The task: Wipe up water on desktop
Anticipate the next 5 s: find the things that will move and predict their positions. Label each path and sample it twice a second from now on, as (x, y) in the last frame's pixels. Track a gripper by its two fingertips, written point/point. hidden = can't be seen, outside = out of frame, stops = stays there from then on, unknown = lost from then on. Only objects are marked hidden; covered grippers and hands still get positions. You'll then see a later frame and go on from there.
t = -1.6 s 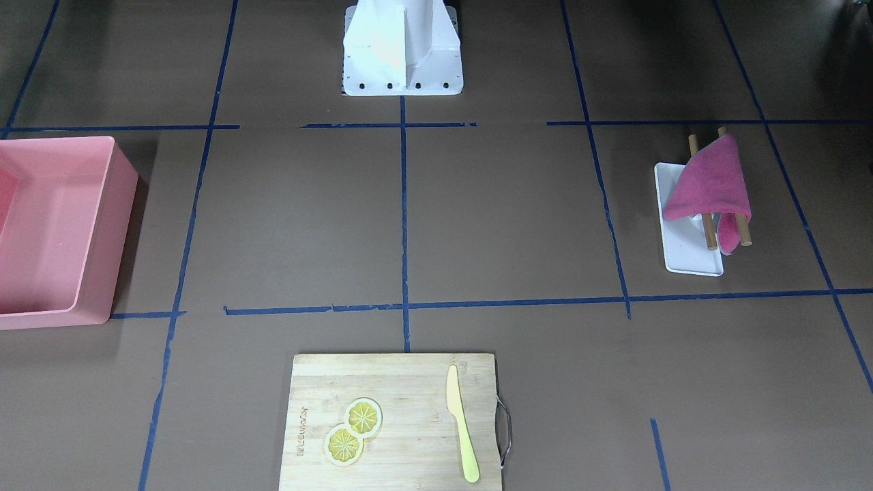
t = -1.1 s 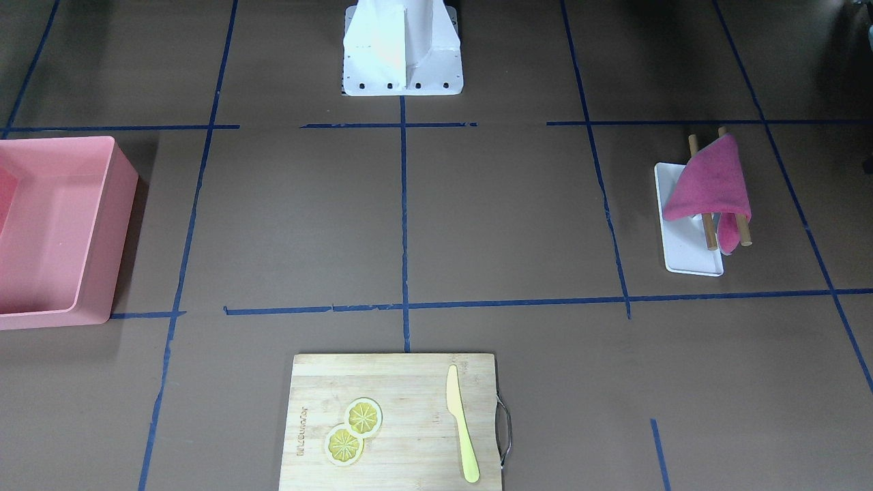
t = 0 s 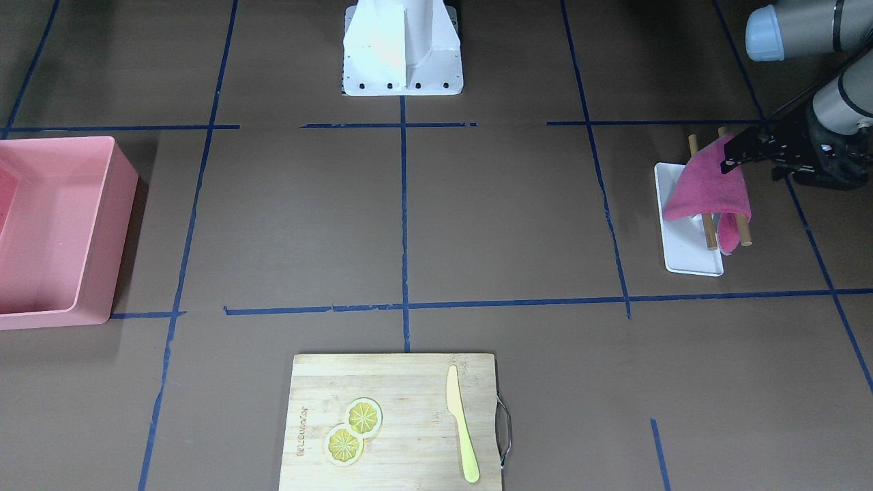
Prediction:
pink cloth: (711, 188) (710, 188) (710, 188) (705, 188) (681, 186) (641, 181) (521, 165) (455, 177) (405, 199) (363, 216) (352, 217)
robot's left gripper: (772, 176)/(724, 169) (759, 181)/(717, 176) (740, 181)/(728, 180) (735, 180)/(734, 179) (723, 171)/(722, 171) (647, 168)/(646, 168) (521, 147)/(519, 147) (450, 161)/(449, 161) (400, 191)/(399, 192) (359, 203)/(358, 204) (346, 204)/(344, 204)
robot's right gripper: outside outside outside outside outside outside outside (32, 173)/outside (165, 182)/(111, 215) (280, 163)/(234, 200) (344, 151)/(300, 188)

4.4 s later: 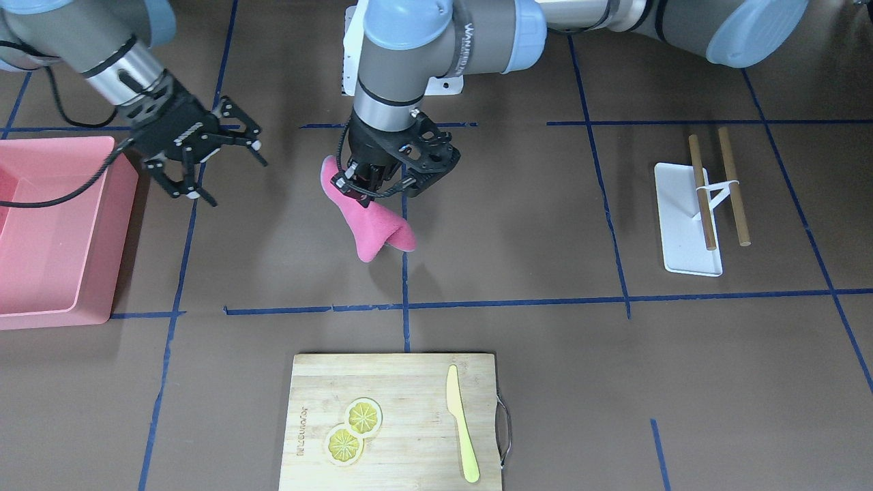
pink cloth: (366, 215) (354, 217) (347, 218) (348, 219) (349, 219) (338, 216) (324, 208) (308, 196) (294, 203) (279, 210) (283, 212)
robot's left gripper: (367, 202)/(365, 203) (348, 204)/(346, 205) (340, 199)/(339, 200) (337, 196)/(336, 197) (337, 194)/(334, 196) (340, 191)/(326, 199) (354, 190)/(331, 203) (475, 191)/(449, 201) (593, 202)/(563, 212) (640, 199)/(608, 212) (657, 200)/(625, 214)
robot's right gripper: (260, 167)/(213, 204) (337, 152)/(293, 189) (354, 152)/(311, 186) (353, 157)/(313, 188) (341, 171)/(318, 188) (325, 183)/(323, 185) (306, 178)/(303, 180) (302, 159)/(299, 159) (339, 168)/(336, 169) (328, 189)/(325, 189) (224, 188)/(221, 188)

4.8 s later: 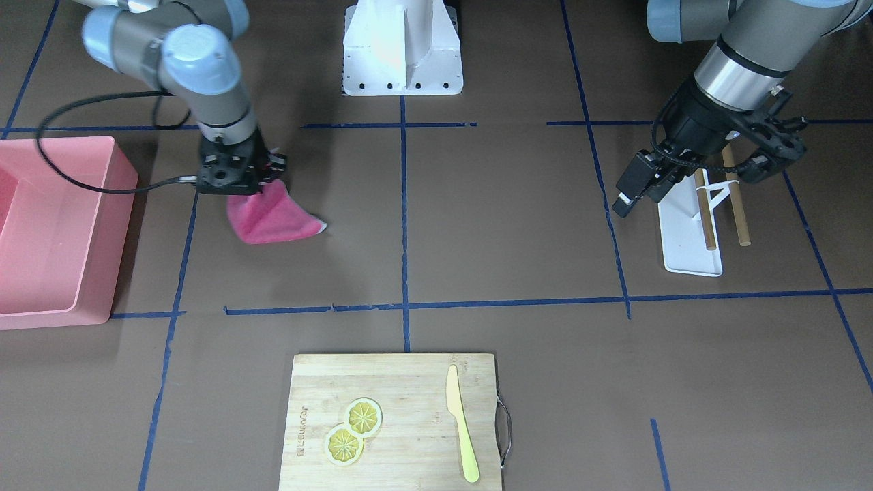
pink cloth: (270, 214) (306, 208) (342, 201) (310, 214) (255, 234) (303, 225) (351, 216) (255, 209) (113, 201) (43, 205) (47, 219)
robot's left gripper: (649, 200)/(617, 214) (683, 198)/(649, 210) (715, 198)/(679, 209) (717, 197)/(681, 208) (718, 196)/(682, 207) (722, 195)/(687, 207) (739, 194)/(700, 205) (754, 193)/(715, 203) (765, 191)/(725, 200) stops
robot's right gripper: (261, 191)/(258, 191) (227, 189)/(225, 189) (353, 189)/(351, 189) (340, 211)/(338, 211) (254, 217)/(252, 216) (328, 192)/(326, 192) (375, 186)/(373, 186) (283, 193)/(281, 193) (109, 168)/(106, 168) outside outside

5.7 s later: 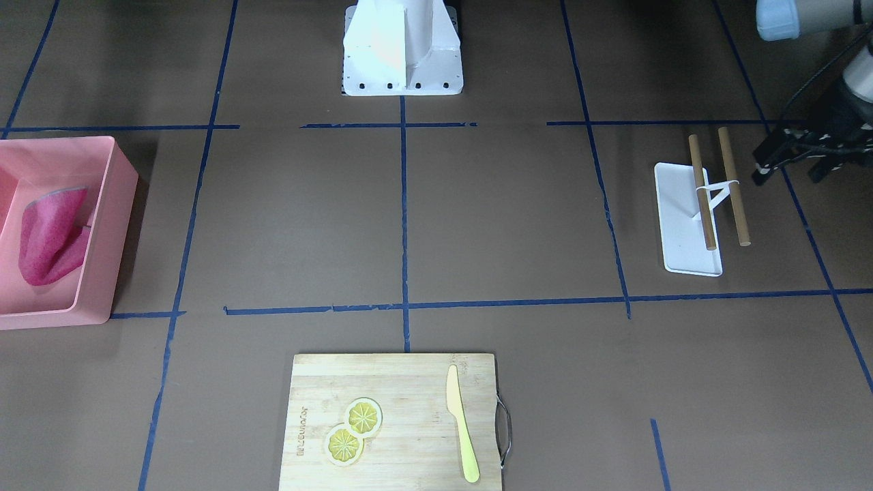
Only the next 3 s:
robot's left gripper: (809, 180)/(756, 183) outside/(855, 151) outside/(872, 137) outside/(867, 122) outside/(866, 123) outside/(868, 130) outside/(869, 132)

